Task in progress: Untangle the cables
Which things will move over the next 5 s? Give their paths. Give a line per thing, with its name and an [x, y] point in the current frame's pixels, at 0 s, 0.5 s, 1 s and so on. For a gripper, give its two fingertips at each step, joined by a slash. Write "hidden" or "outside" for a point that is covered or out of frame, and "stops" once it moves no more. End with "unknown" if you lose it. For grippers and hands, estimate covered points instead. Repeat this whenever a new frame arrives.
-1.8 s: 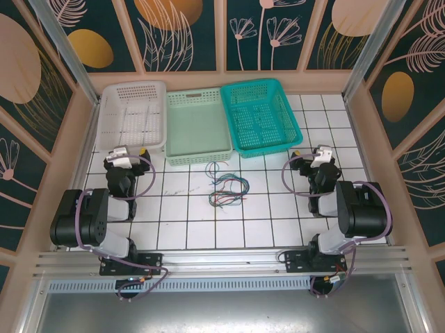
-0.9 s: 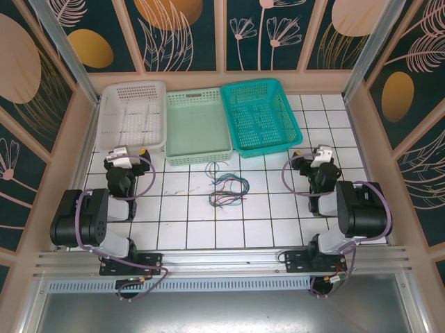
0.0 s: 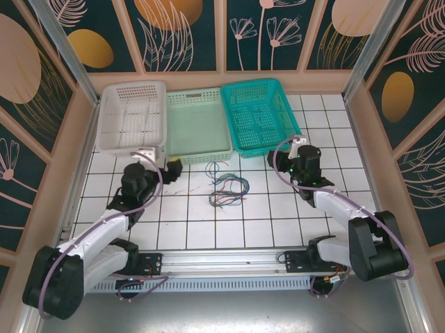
dark blue cable: [227, 180] [227, 180] [227, 180] [228, 177] [232, 174] [234, 172] [233, 173] [231, 174] [229, 174] stops
red cable: [228, 193] [228, 193] [228, 193] [227, 190] [223, 187] stops
green cable: [228, 187] [228, 187] [228, 187] [226, 184] [222, 181] [215, 180] stops
light blue cable: [232, 187] [232, 187] [232, 187] [232, 184] [234, 180] [236, 177] [234, 178] [232, 179] stops
robot's left gripper: [158, 156]/[177, 158] [205, 177]/[212, 181] [215, 191]/[221, 195] [214, 191]/[215, 191] [207, 188]/[208, 188] [198, 186]/[201, 188] [202, 167]/[216, 173] [230, 168]/[239, 171] [238, 161]/[243, 162] [240, 160]/[240, 160] [236, 158]/[236, 158]
robot's right gripper: [272, 151]/[286, 152] [248, 166]/[259, 165] [240, 178]/[251, 176] [243, 179]/[245, 178] [250, 176]/[250, 176] [256, 174]/[256, 174] [254, 177]/[254, 177] [249, 173]/[249, 172] [246, 173]/[246, 173] [246, 179]/[251, 177] [255, 179]/[260, 178]

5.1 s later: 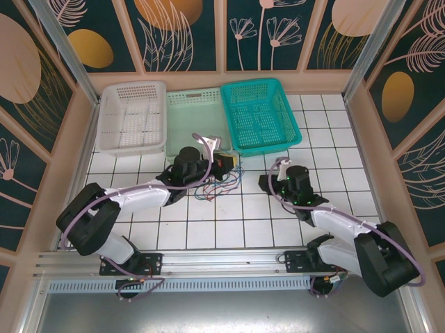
dark blue cable: [227, 171] [227, 172] [227, 172] [226, 171] [222, 166] [218, 161] [218, 159] [223, 162] stops
thin red cable: [222, 185] [222, 185] [222, 185] [224, 186] [227, 188] [231, 189] stops
light blue cable: [229, 179] [229, 179] [229, 179] [231, 180] [235, 181] [238, 183] stops
robot's left gripper: [235, 158]/[236, 158] [235, 162]/[235, 162] [237, 166]/[238, 167] [237, 165]/[237, 165] [235, 163]/[235, 163] [219, 150]/[219, 150] [214, 148]/[215, 148] [223, 152]/[223, 152] [230, 149]/[230, 150] [227, 147]/[228, 147] [220, 152]/[222, 153]
robot's right gripper: [260, 177]/[265, 176] [248, 174]/[255, 176] [241, 171]/[246, 172] [240, 175]/[244, 176] [242, 176]/[242, 176] [256, 187]/[256, 187] [251, 178]/[265, 179] [243, 171]/[256, 168] [230, 173]/[240, 170] [228, 175]/[228, 174] [226, 183]/[226, 183]

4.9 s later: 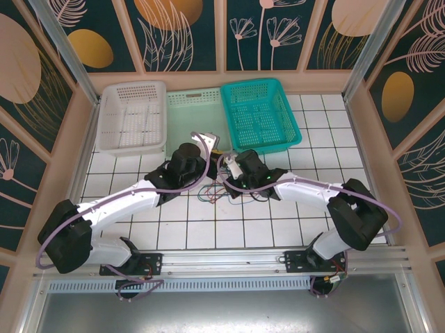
dark blue cable: [225, 161] [220, 156] [216, 151] [214, 145] [212, 138] [209, 130] [204, 129] stops
robot's left gripper: [221, 152]/[222, 153] [197, 138]/[221, 147] [166, 134]/[191, 133] [197, 138]/[212, 136] [212, 131]/[214, 131] [209, 109]/[209, 109] [199, 90]/[200, 90] [192, 103]/[212, 102] [184, 122]/[205, 122] [185, 139]/[206, 140] [185, 145]/[205, 145]
robot's right gripper: [226, 184]/[226, 184] [226, 181]/[226, 181] [227, 173]/[227, 173] [220, 171]/[220, 170] [217, 170]/[217, 170] [223, 164]/[236, 161] [249, 169]/[264, 169] [249, 184]/[260, 183] [246, 186]/[254, 186] [250, 187]/[257, 186] [252, 189]/[259, 189]

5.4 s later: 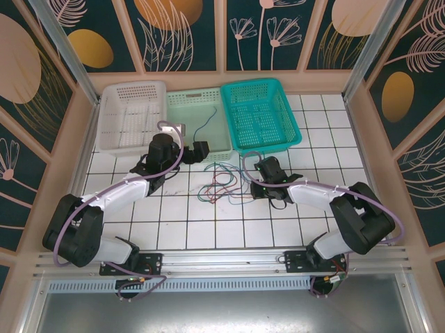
thin red cable: [233, 190] [234, 186] [237, 181] [243, 174] [247, 167] [253, 150] [258, 129] [261, 119] [261, 118] [254, 119] [252, 119]
red cable: [222, 188] [222, 188] [224, 188] [228, 189] [230, 190] [232, 191] stops
green cable: [217, 182] [217, 182] [218, 182] [224, 184] [227, 185] [229, 186] stops
light blue cable: [241, 184] [242, 184] [243, 184] [246, 185] [247, 186] [249, 188] stops
robot's left gripper: [186, 144]/[206, 143] [186, 143]/[206, 143] [200, 147]/[219, 149] [207, 143]/[223, 146] [235, 155]/[244, 163] [240, 158]/[248, 167] [240, 159]/[249, 167] [232, 157]/[244, 166] [222, 159]/[237, 168] [214, 159]/[232, 166] [210, 166]/[229, 171]
robot's right gripper: [254, 189]/[256, 189] [255, 178]/[255, 178] [258, 172]/[258, 172] [261, 163]/[261, 163] [262, 158]/[262, 158] [267, 145]/[267, 145] [268, 129]/[268, 129] [282, 100]/[282, 100] [272, 107]/[272, 107] [261, 107]/[281, 107] [265, 117]/[283, 116]

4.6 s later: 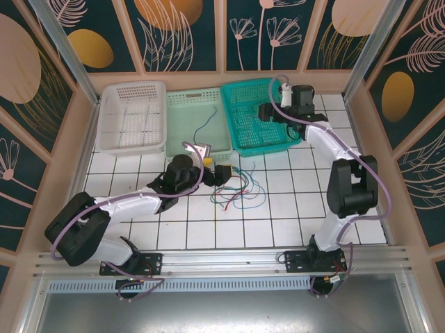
robot's left gripper: [212, 160]/[231, 166] [210, 170]/[228, 175] [209, 186]/[219, 189] [209, 191]/[216, 193] [205, 195]/[212, 197] [203, 197]/[210, 199] [206, 200]/[211, 202] [213, 199]/[218, 201] [218, 194]/[218, 194] [219, 192]/[220, 192] [219, 188]/[219, 188]
robot's right gripper: [262, 110]/[282, 109] [262, 131]/[279, 130] [252, 159]/[264, 159] [249, 160]/[260, 160] [249, 161]/[260, 161] [249, 161]/[260, 161] [249, 161]/[260, 161] [248, 162]/[259, 162] [240, 179]/[252, 178] [226, 196]/[237, 188] [224, 195]/[233, 190]

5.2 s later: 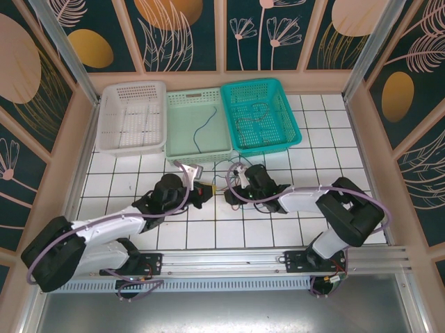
red cable: [238, 192] [244, 191] [246, 191] [245, 191] [245, 191] [245, 191] [238, 188] [237, 187] [236, 185] [234, 181] [233, 178]
green cable: [228, 177] [223, 174] [221, 174] [224, 177] [225, 177] [223, 176] [219, 173] [219, 173] stops
robot's left gripper: [215, 187]/[215, 187] [204, 183]/[204, 183] [200, 182]/[200, 182] [211, 187]/[211, 187] [214, 188]/[214, 188] [210, 185]/[210, 185] [205, 183]/[205, 183] [207, 182]/[208, 182] [208, 182]/[208, 182] [211, 181]/[211, 181] [208, 178]/[208, 178]
robot's right gripper: [226, 194]/[236, 190] [233, 193]/[242, 191] [241, 189]/[252, 188] [241, 186]/[252, 182] [238, 188]/[248, 185] [253, 183]/[253, 183] [259, 184]/[260, 185] [243, 186]/[253, 184] [241, 186]/[250, 182] [238, 186]/[248, 181] [244, 178]/[244, 178]

